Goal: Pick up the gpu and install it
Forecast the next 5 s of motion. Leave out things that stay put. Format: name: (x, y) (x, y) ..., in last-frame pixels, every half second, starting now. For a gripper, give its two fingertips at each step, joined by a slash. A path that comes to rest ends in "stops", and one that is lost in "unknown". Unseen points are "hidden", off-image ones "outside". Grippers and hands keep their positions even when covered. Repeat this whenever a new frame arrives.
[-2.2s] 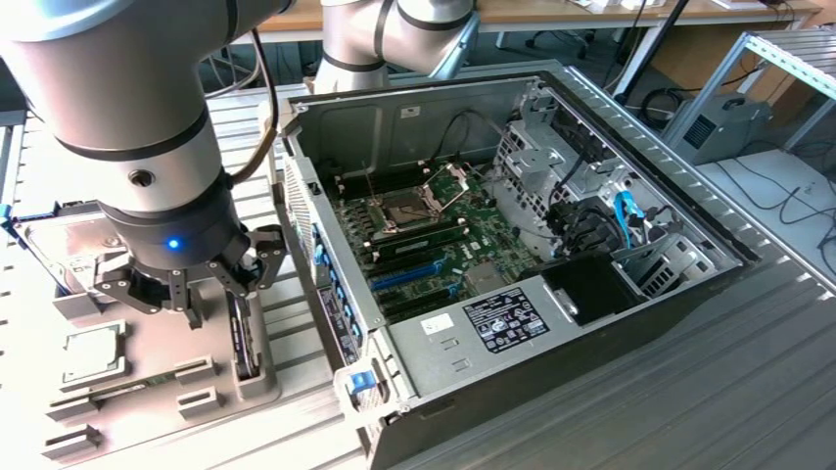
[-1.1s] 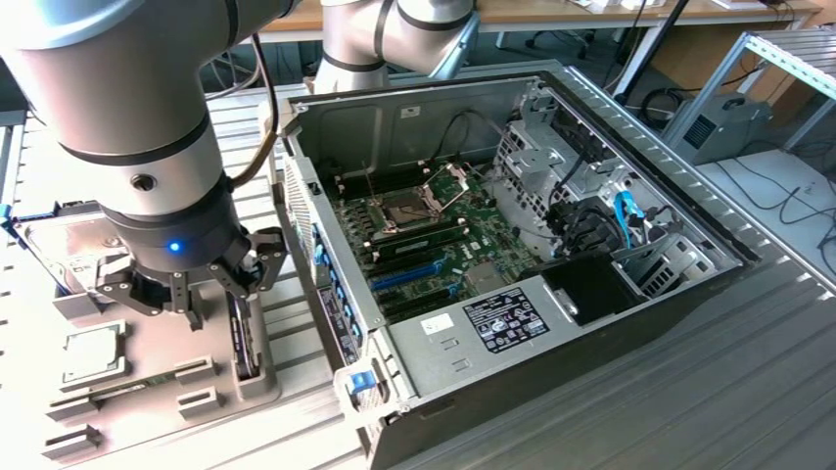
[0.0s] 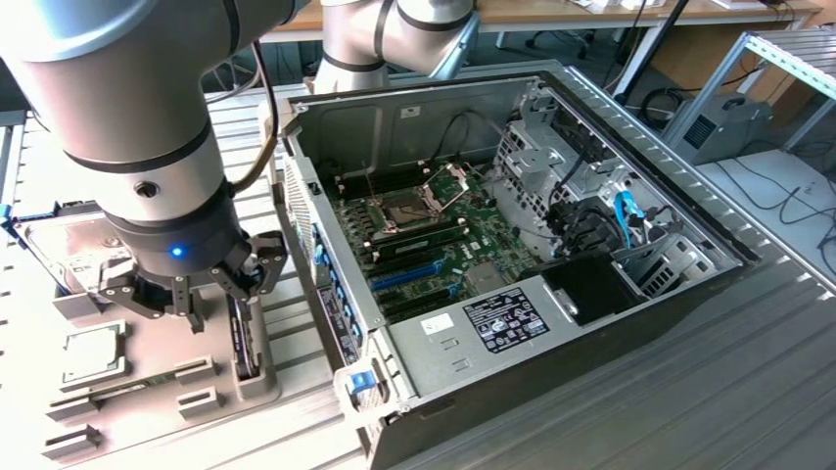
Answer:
gripper: (247, 315)/(204, 325) (247, 316)/(205, 326) (247, 316)/(205, 326) (247, 317)/(205, 327) (247, 318)/(206, 328) (248, 318)/(206, 328) (249, 315)/(207, 325) (249, 311)/(208, 321) (250, 307)/(210, 316) (251, 301)/(212, 311) (251, 299)/(212, 308)

